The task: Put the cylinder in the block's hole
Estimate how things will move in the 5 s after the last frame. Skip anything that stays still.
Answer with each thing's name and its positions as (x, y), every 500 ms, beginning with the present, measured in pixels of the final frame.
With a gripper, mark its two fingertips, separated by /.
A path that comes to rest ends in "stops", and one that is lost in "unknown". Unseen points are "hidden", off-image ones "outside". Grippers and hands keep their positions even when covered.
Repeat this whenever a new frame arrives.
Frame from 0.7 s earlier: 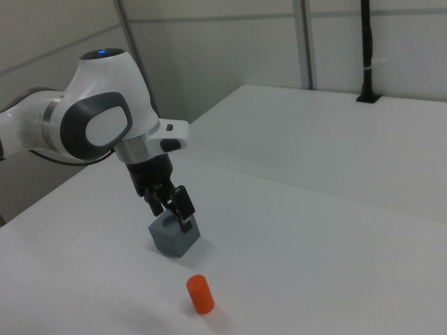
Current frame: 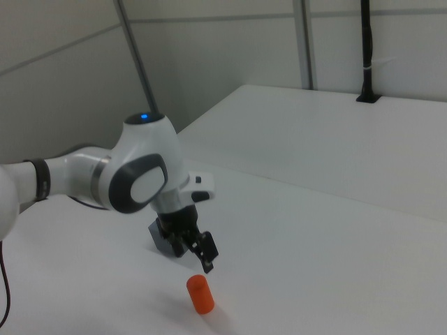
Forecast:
orange cylinder: (200, 295) (202, 295) (204, 296) (200, 279) (190, 239) (179, 207) (170, 205) (169, 210) stops
gripper: (208, 269)/(181, 255) (212, 306)/(185, 291) (213, 302)/(193, 291) (215, 298)/(198, 290) (212, 254)/(197, 249) (185, 207)/(170, 203) (174, 206)/(161, 202) (173, 214)/(159, 210) (179, 213)/(156, 207) (184, 197)/(160, 189) (194, 189)/(169, 178)

